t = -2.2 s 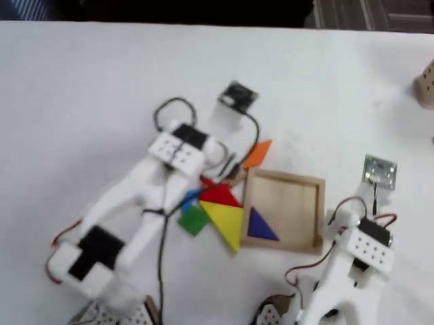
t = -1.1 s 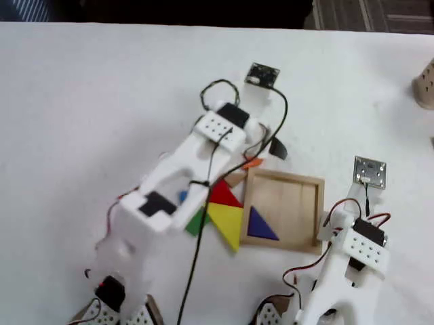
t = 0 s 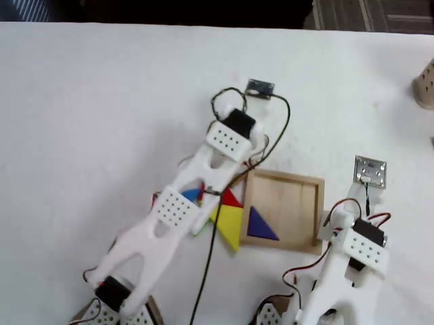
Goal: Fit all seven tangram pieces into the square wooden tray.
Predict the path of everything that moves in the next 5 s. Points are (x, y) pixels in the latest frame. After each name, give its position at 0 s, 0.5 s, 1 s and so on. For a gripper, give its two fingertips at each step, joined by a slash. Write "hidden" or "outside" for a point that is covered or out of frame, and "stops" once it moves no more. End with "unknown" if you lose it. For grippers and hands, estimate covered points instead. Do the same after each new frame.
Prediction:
orange parallelogram: (254, 153) (251, 149) (249, 144) (248, 142) (248, 141) (248, 139) (248, 138) (248, 138) (247, 138) (247, 142) (248, 147)
left gripper: (246, 152)/(260, 158) (243, 148)/(257, 153) (243, 142)/(265, 147) (240, 139)/(261, 139) (240, 139)/(260, 137) (240, 140)/(262, 136) (240, 139)/(261, 134) (239, 137)/(258, 131) (238, 137)/(257, 132) (240, 142)/(257, 138) (241, 146)/(257, 146)
right gripper: (321, 230)/(330, 234) (318, 229)/(327, 232) (316, 228)/(325, 232) (315, 228)/(325, 232) (315, 229)/(325, 232) (315, 230)/(324, 233) (315, 230)/(324, 234) stops

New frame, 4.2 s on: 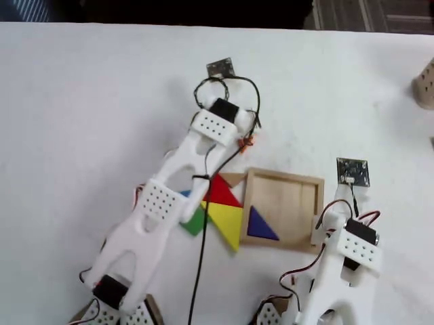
orange parallelogram: (246, 139) (247, 144) (248, 149) (252, 157) (257, 167) (254, 186) (249, 208) (260, 212) (269, 205) (274, 201) (274, 201)
left gripper: (239, 139)/(257, 133) (240, 143)/(257, 141) (242, 148)/(256, 150) (246, 155)/(259, 160) (251, 163)/(263, 170) (249, 181)/(260, 190) (244, 203)/(254, 212) (256, 207)/(265, 217) (258, 197)/(273, 206) (250, 185)/(275, 192) (233, 179)/(262, 180)
right gripper: (313, 232)/(323, 236) (313, 232)/(322, 236) (312, 232)/(322, 236) (312, 232)/(321, 236) (312, 232)/(321, 236) (318, 232)/(328, 236) (323, 234)/(332, 237) stops

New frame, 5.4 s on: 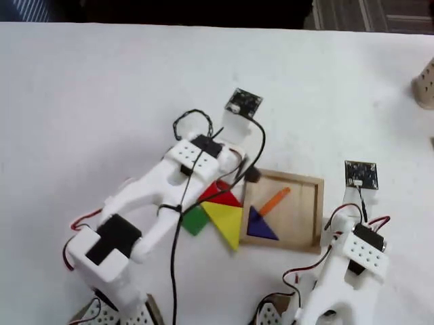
orange parallelogram: (274, 201) (277, 204) (280, 207) (283, 209) (280, 207) (276, 204) (272, 200) (263, 192) (262, 192) (262, 192) (261, 195)
square wooden tray: (283, 211) (283, 211) (283, 211) (283, 211) (281, 209) (278, 207) (275, 203) (267, 196) stops
purple triangle: (260, 227) (260, 227) (260, 227) (260, 227) (258, 225) (256, 224) (253, 221) (245, 214) stops
large red triangle: (216, 190) (216, 190) (216, 190) (216, 190) (214, 189) (212, 188) (209, 187) (201, 184) stops
large yellow triangle: (226, 221) (226, 221) (226, 221) (226, 221) (224, 220) (223, 219) (220, 218) (213, 214) stops
small blue triangle: hidden hidden hidden (189, 198) hidden hidden hidden hidden (177, 198) stops
left gripper: (227, 177)/(254, 179) (234, 184)/(261, 188) (241, 191)/(267, 198) (248, 198)/(273, 208) (248, 197)/(275, 206) (247, 196)/(276, 204) (245, 194)/(275, 199) (236, 183)/(265, 187) (233, 173)/(261, 177) (236, 175)/(266, 178) (245, 193)/(275, 201)

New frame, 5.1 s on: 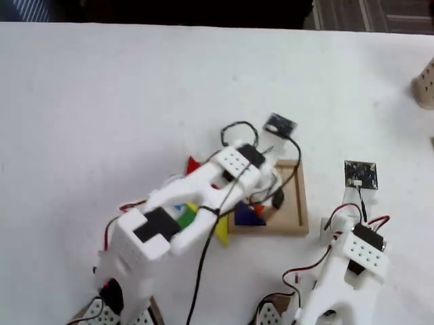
orange parallelogram: (261, 196) (243, 189) (229, 183) (229, 183) (229, 183) (229, 183) (229, 183) (229, 183) (227, 183) stops
square wooden tray: (267, 196) (256, 198) (247, 199) stops
purple triangle: (245, 214) (232, 212) (222, 210) stops
large red triangle: (201, 184) (190, 179) (182, 175) stops
large yellow triangle: (213, 214) (197, 209) (185, 206) stops
green square: (188, 222) (179, 230) (172, 236) stops
small blue triangle: (177, 198) (166, 194) (157, 190) (157, 190) hidden (157, 190) stops
left gripper: (247, 196)/(277, 205) (233, 181)/(254, 188) (222, 169)/(236, 174) (212, 162)/(225, 167) (177, 161)/(190, 165) (140, 178)/(153, 181) (124, 182)/(138, 184) (103, 169)/(117, 167) stops
right gripper: (323, 234)/(332, 238) (323, 234)/(332, 238) (323, 234)/(332, 238) (322, 234)/(332, 237) (321, 234)/(331, 237) (318, 231)/(327, 235) (290, 223)/(299, 225) (235, 213)/(244, 209) (230, 209)/(240, 205) (225, 205)/(235, 201) (255, 199)/(264, 197)

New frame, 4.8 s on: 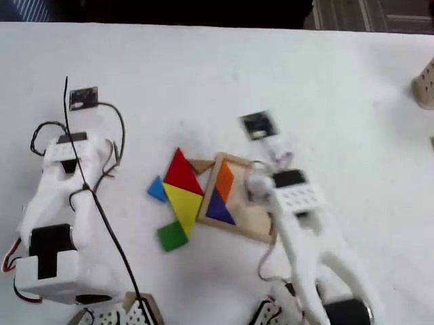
orange parallelogram: (224, 181) (224, 181) (224, 181) (224, 186) (234, 191) stops
square wooden tray: (244, 198) (244, 198) (244, 198) (248, 197) (258, 200) stops
purple triangle: (218, 209) (218, 209) (218, 209) (227, 215) (237, 219) stops
left gripper: (103, 169)/(117, 167) (103, 169)/(117, 167) (103, 169)/(117, 167) (103, 169)/(117, 167) (103, 169)/(117, 167) (103, 169)/(128, 163) (117, 179)/(145, 177) (138, 192)/(162, 193) (140, 197)/(163, 200) (141, 191)/(164, 192) (153, 189)/(173, 190)
right gripper: (248, 196)/(258, 194) (265, 203)/(274, 202) (267, 196)/(282, 192) (275, 192)/(288, 186) (283, 194)/(296, 188) (287, 190)/(299, 188) (290, 207)/(302, 204) stops

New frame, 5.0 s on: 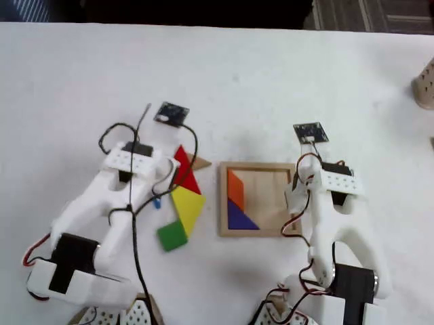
small blue triangle: (154, 198) (153, 199) (153, 200) (151, 198) (151, 198) (181, 195) (211, 192) (262, 206) (273, 210) stops
left gripper: (153, 189)/(173, 190) (144, 191)/(166, 194) (140, 200)/(165, 203) (144, 196)/(159, 199) (144, 196)/(159, 199) (175, 192)/(188, 199) (205, 188)/(216, 200) (258, 201)/(269, 213) (264, 192)/(276, 203) (264, 186)/(276, 196) (268, 186)/(280, 194)
right gripper: (289, 204)/(300, 202) (289, 204)/(300, 202) (289, 204)/(300, 202) (289, 204)/(300, 202) (289, 204)/(300, 202) (299, 204)/(310, 202) (309, 203)/(319, 203) (320, 206)/(331, 207) stops

